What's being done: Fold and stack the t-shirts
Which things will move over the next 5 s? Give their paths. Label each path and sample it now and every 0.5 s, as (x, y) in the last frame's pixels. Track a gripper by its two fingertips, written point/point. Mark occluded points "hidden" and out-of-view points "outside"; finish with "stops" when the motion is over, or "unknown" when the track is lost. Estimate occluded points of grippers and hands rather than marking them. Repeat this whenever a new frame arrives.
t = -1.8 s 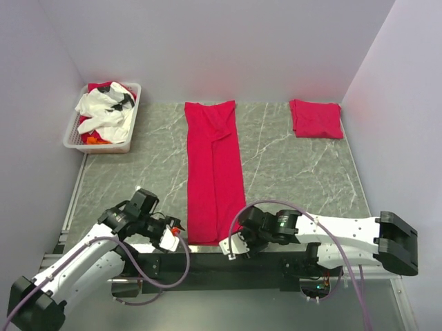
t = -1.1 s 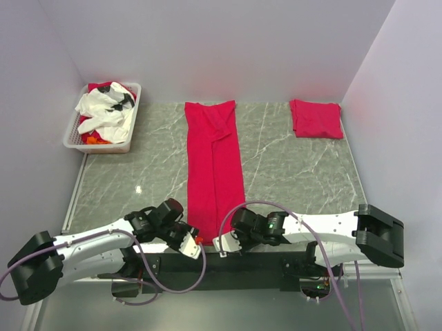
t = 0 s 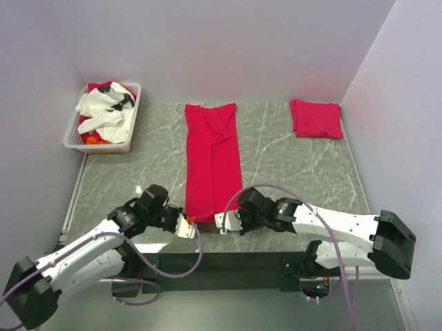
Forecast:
red t-shirt: (212, 163) (213, 155) (212, 149) (212, 149) (212, 149) (212, 151) (213, 160) (212, 163) (212, 163) (214, 166) (215, 177)
robot's left gripper: (191, 220)/(191, 220) (190, 183)/(190, 183) (189, 156)/(189, 156) (187, 142)/(187, 149) (184, 141)/(187, 147) (189, 160)/(193, 161) (189, 176)/(192, 175) (178, 190)/(180, 201) (187, 205)/(186, 216) (187, 208)/(187, 208) (185, 215)/(185, 215)
robot's right gripper: (243, 218)/(243, 218) (240, 183)/(240, 183) (236, 157)/(236, 157) (239, 159)/(238, 145) (240, 152)/(243, 148) (235, 174)/(239, 173) (236, 193)/(240, 192) (241, 216)/(243, 201) (239, 210)/(239, 199) (240, 205)/(240, 205) (244, 216)/(244, 216)

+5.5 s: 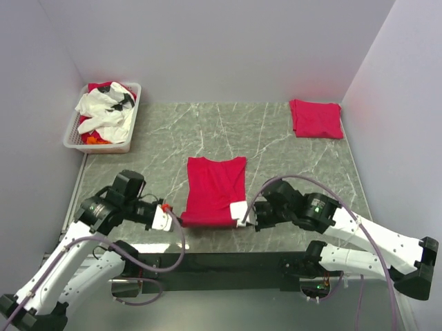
red t-shirt: (215, 193) (217, 186) (217, 178) (216, 177) (214, 183) (211, 197) stops
robot's left gripper: (182, 221)/(182, 221) (186, 169)/(186, 169) (193, 151)/(193, 152) (181, 147)/(185, 149) (198, 185)/(200, 185) (193, 184)/(195, 184) (206, 160)/(206, 167) (218, 164)/(217, 173) (218, 174)/(217, 179) (218, 177)/(218, 177) (219, 172)/(219, 172)
robot's right gripper: (248, 218)/(248, 218) (249, 177)/(249, 177) (244, 163)/(244, 158) (244, 138)/(249, 133) (227, 188)/(229, 187) (222, 204)/(224, 203) (228, 159)/(232, 158) (221, 166)/(224, 166) (215, 173)/(217, 173) (213, 176)/(215, 176) (217, 174)/(218, 174)

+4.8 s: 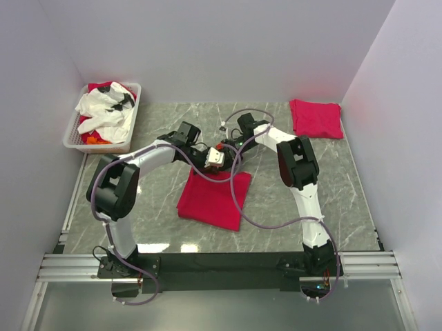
red t-shirt: (214, 199) (215, 195) (215, 192) (215, 191) (215, 191) (216, 184) (216, 184) (213, 179) (211, 174) stops
robot's left gripper: (218, 174)/(218, 174) (220, 166)/(220, 166) (220, 167)/(220, 167) (206, 138)/(208, 144) (206, 164)/(208, 163) (202, 157)/(204, 155) (211, 164)/(213, 164) (205, 170)/(207, 168) (203, 165)/(204, 163) (199, 183)/(200, 181) (202, 189)/(203, 188)
robot's right gripper: (219, 171)/(220, 171) (217, 175)/(217, 175) (223, 163)/(227, 163) (251, 145)/(255, 145) (229, 177)/(230, 178) (234, 154)/(235, 154) (219, 172)/(222, 173) (229, 158)/(231, 159) (219, 175)/(221, 176) (219, 189)/(221, 191) (211, 196)/(213, 197)

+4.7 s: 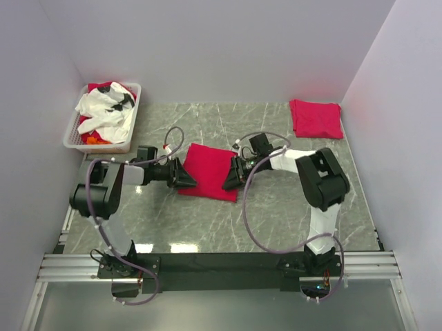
red t-shirt: (210, 172) (211, 172) (212, 171) (213, 171) (213, 171) (213, 170) (215, 169) (215, 170) (215, 170) (219, 168) (251, 144)
robot's left gripper: (196, 185)/(197, 183) (202, 196)/(204, 194) (195, 182)/(197, 181) (233, 187)/(235, 194) (237, 196)/(237, 202) (239, 187)/(239, 187) (243, 179)/(243, 179) (244, 180)/(244, 180) (245, 179)/(245, 179) (244, 175)/(244, 177) (215, 151)/(220, 158)
robot's right gripper: (221, 188)/(224, 190) (215, 201)/(217, 202) (231, 188)/(233, 189) (256, 174)/(263, 178) (258, 177)/(265, 185) (255, 172)/(261, 183) (244, 163)/(249, 175) (234, 161)/(239, 173) (230, 157)/(234, 166) (232, 159)/(232, 159) (265, 131)/(265, 131)

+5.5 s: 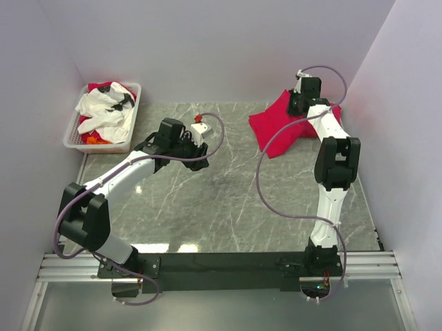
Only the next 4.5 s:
red t-shirt: (279, 125) (290, 113) (304, 103) (308, 105) (310, 116) (314, 116) stops
robot's left gripper: (203, 159)/(209, 165) (198, 159)/(210, 170) (198, 160)/(210, 171) (197, 163)/(210, 176) (197, 167)/(210, 179) (197, 165)/(210, 177) (194, 163)/(207, 174) (188, 160)/(201, 169) (179, 155)/(195, 163) (161, 144)/(180, 150)
robot's right gripper: (287, 111)/(287, 111) (300, 97)/(300, 97) (307, 89)/(307, 89) (316, 92)/(316, 92) (326, 107)/(326, 107) (330, 109)/(339, 107) (341, 107)/(346, 106) (340, 120)/(340, 120) (340, 130)/(345, 129) (332, 114)/(356, 109)

